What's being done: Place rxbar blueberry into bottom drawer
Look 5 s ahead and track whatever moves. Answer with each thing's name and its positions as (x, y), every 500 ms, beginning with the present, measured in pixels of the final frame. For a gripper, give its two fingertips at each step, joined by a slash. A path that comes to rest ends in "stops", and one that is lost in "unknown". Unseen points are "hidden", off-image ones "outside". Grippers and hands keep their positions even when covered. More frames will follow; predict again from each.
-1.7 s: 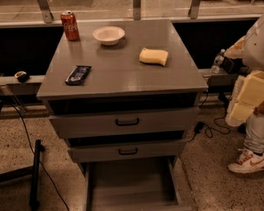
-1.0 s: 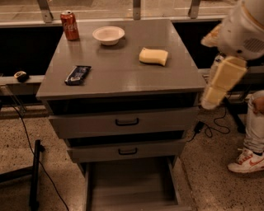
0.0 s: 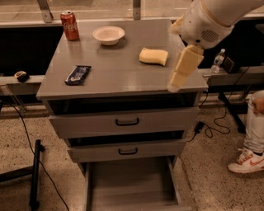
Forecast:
dark blue rxbar snack bar: (78, 75) (78, 75) (78, 75) (78, 75) (78, 75) (78, 75) (78, 75) (78, 75) (78, 75) (80, 73) (86, 69)
robot gripper with yellow fingers: (172, 89)/(171, 30) (128, 72)/(137, 22) (104, 68)/(118, 23) (89, 69)/(106, 28) (75, 71)/(94, 33) (69, 76)/(85, 45) (64, 82)/(76, 56) (63, 78)/(68, 65) (64, 77)/(66, 70) (67, 73)/(67, 70) (74, 64)/(74, 61)

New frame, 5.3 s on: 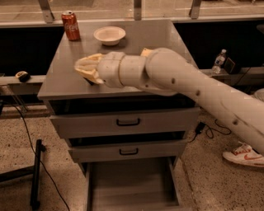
dark blue rxbar snack bar: (89, 74) (105, 76) (112, 73) (115, 68) (118, 62) (118, 64) (119, 71) (119, 71) (118, 70) (117, 70) (115, 68)
robot gripper with yellow fingers: (76, 68)/(76, 65) (92, 71)/(92, 68) (99, 68)/(100, 65) (101, 63)/(102, 60) (104, 57)/(105, 54) (101, 60)/(106, 52) (96, 69)/(113, 44) (103, 76)/(122, 45) (112, 78)/(121, 58) (112, 76)/(118, 59) (111, 74)/(115, 58)

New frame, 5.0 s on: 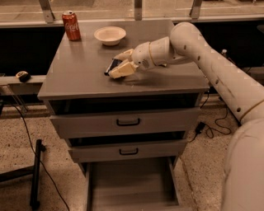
dark blue rxbar snack bar: (115, 68) (124, 71) (139, 92) (153, 104) (148, 123) (134, 145) (125, 169) (124, 173) (128, 171) (133, 168) (131, 172)
robot gripper with yellow fingers: (111, 74)/(115, 58) (119, 80)/(122, 59) (135, 103)/(134, 79) (148, 115)/(149, 90) (143, 134)/(144, 110) (130, 155)/(130, 133) (121, 178)/(120, 157) (121, 182)/(120, 161) (124, 181)/(124, 161) (129, 177)/(131, 158) (126, 180)/(129, 162)

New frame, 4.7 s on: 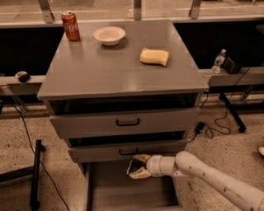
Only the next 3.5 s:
dark blue rxbar snack bar: (135, 167) (128, 174) (122, 182) (118, 188) (118, 188) (118, 187) (120, 189) (121, 191)
robot gripper with yellow fingers: (130, 176)/(133, 157) (124, 183)/(126, 165) (118, 190)/(120, 173) (115, 196)/(116, 179) (115, 196)/(116, 180) (115, 196)/(116, 178) (119, 197)/(121, 172) (123, 199)/(127, 167)

